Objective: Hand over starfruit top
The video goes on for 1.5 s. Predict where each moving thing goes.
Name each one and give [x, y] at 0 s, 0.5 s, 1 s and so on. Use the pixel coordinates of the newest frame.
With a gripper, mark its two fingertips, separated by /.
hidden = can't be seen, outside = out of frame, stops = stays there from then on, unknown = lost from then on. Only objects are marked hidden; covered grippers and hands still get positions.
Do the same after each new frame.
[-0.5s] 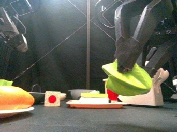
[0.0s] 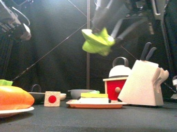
green starfruit: [98, 42] [80, 32] [73, 28] [71, 28]
left gripper: [24, 40]/[29, 39] [32, 33]/[44, 36] [42, 27]/[54, 32] [56, 26]/[64, 27]
right gripper: [95, 33]/[112, 46] [77, 23]/[88, 38] [70, 20]/[78, 34] [69, 21]/[76, 34]

